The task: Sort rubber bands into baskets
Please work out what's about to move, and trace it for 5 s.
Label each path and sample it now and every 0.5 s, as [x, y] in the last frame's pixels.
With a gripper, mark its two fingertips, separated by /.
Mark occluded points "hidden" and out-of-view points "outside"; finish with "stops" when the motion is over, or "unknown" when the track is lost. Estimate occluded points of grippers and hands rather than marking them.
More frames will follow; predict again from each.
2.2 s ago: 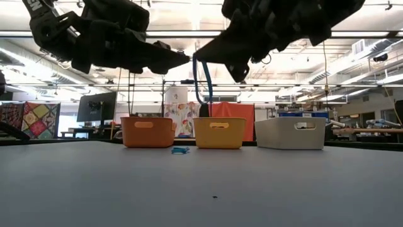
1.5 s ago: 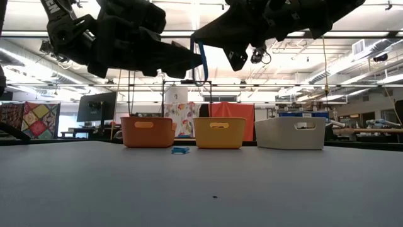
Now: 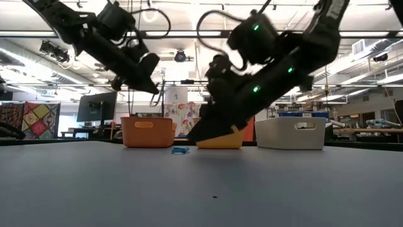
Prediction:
blue rubber band: [180, 151] [180, 151] [181, 150] [189, 141] [197, 103] [198, 63] [197, 64] [194, 68] [187, 88] [164, 104] hidden
robot's left gripper: [159, 91]/[159, 91] [145, 102]/[153, 101] [161, 87]/[167, 82] [170, 80]/[173, 75] [190, 63]/[179, 58] [204, 58]/[193, 53] [200, 61]/[195, 60] [199, 64]/[199, 64] [194, 84]/[194, 84] [158, 105]/[158, 105] [145, 113]/[150, 113]
robot's right gripper: [188, 138]/[194, 139] [177, 146]/[183, 143] [179, 149]/[182, 148] [184, 150]/[184, 150] [193, 72]/[193, 72] [196, 40]/[196, 40] [194, 42]/[194, 42] [191, 47]/[191, 49] [225, 76]/[229, 81] [285, 104]/[287, 107] [316, 103]/[315, 107]

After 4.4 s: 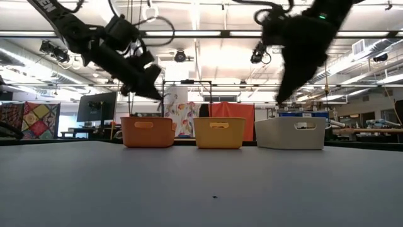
blue rubber band: hidden hidden hidden hidden hidden [365, 149] [263, 84] [226, 70] [218, 70] [204, 77] [173, 94]
robot's left gripper: [164, 99]/[164, 99] [146, 112]/[150, 113] [161, 101]/[166, 99] [185, 67]/[185, 61] [187, 64]/[186, 56] [202, 67]/[201, 58] [213, 71]/[213, 60] [219, 79]/[222, 69] [220, 78]/[220, 78] [206, 80]/[206, 80] [172, 89]/[172, 89]
robot's right gripper: [276, 100]/[278, 103] [308, 103]/[309, 107] outside outside outside [359, 140]/[359, 140] [260, 75]/[260, 75] [221, 60]/[221, 60] [216, 56]/[216, 56] [229, 73]/[233, 70] [269, 99]/[271, 100]

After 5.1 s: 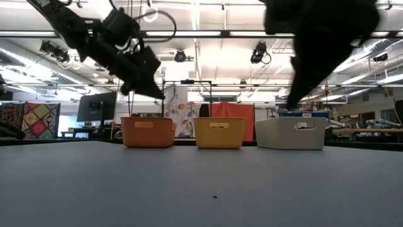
blue rubber band: [166, 98] [149, 115] hidden hidden hidden hidden hidden hidden hidden hidden hidden
blue rubber band: hidden hidden hidden hidden hidden hidden hidden hidden [330, 141] [283, 119] [237, 96]
robot's left gripper: [166, 96]/[166, 96] [146, 116]/[147, 116] [151, 112]/[157, 110] [177, 89]/[181, 83] [192, 49]/[192, 39] [192, 45]/[190, 33] [190, 46]/[188, 33] [183, 49]/[182, 35] [203, 72]/[204, 55] [208, 85]/[212, 71] [209, 84]/[214, 73]
robot's right gripper: [286, 108]/[286, 109] [361, 127]/[353, 130] outside outside outside outside outside outside [285, 116]/[285, 116] [229, 83]/[229, 82] [217, 76]/[217, 76]

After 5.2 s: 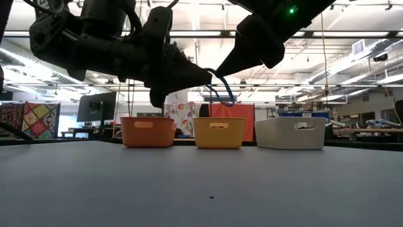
blue rubber band: [219, 87] [194, 96] [169, 105] hidden hidden hidden hidden hidden hidden hidden hidden
blue rubber band: hidden hidden hidden hidden hidden hidden hidden hidden [398, 122] [300, 83] [239, 55]
robot's left gripper: [211, 81]/[212, 77] [200, 78]/[200, 78] [168, 91]/[168, 91] [153, 113]/[154, 113] [148, 114]/[155, 112] [179, 88]/[182, 81] [187, 76]/[189, 67] [188, 75]/[190, 66] [192, 63]/[191, 53] [203, 62]/[201, 52] [208, 58]/[197, 51]
robot's right gripper: [217, 76]/[217, 76] [240, 98]/[242, 96] [327, 129]/[323, 129] outside outside outside outside outside outside [288, 75]/[288, 75] [228, 42]/[228, 42]

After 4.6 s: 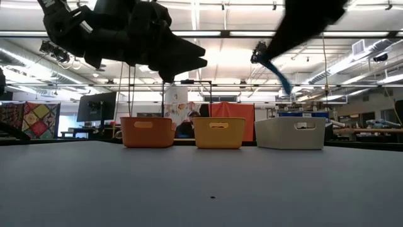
blue rubber band: [275, 73] [230, 51] [204, 30] [201, 36] [202, 40] [192, 59] [174, 87] [156, 115] hidden hidden hidden
robot's left gripper: [206, 63]/[204, 53] [208, 53]/[196, 47] [214, 56]/[202, 49] [214, 52]/[207, 46] [213, 51]/[212, 51] [210, 65]/[210, 65] [187, 89]/[187, 89] [161, 110]/[161, 109] [148, 115]/[153, 113] [150, 109]/[156, 105] [183, 78]/[184, 70]
robot's right gripper: [268, 63]/[268, 63] [221, 38]/[221, 38] [192, 15]/[192, 15] [192, 22]/[192, 22] [194, 25]/[195, 25] [216, 32]/[222, 35] [328, 89]/[327, 92] outside outside outside outside

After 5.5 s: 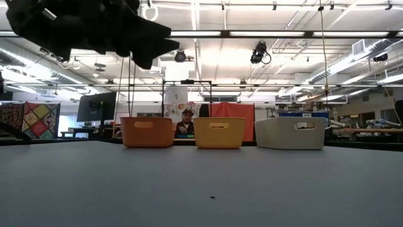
blue rubber band: hidden hidden hidden hidden [319, 127] [226, 97] [191, 77] [180, 67] [181, 74] [168, 86] [156, 98]
robot's left gripper: [179, 47]/[172, 35] [186, 40]/[178, 27] [196, 51]/[190, 38] [195, 31]/[188, 15] [192, 46]/[183, 32] [190, 58]/[180, 49] [188, 70]/[177, 63] [185, 70]/[180, 67] [189, 78]/[189, 77] [181, 95]/[181, 95] [156, 99]/[156, 98]
robot's right gripper: outside outside outside outside [318, 116]/[318, 116] [214, 83]/[214, 83] [187, 63]/[187, 63] [174, 44]/[174, 44] [197, 68]/[200, 72] [312, 114]/[315, 114] outside

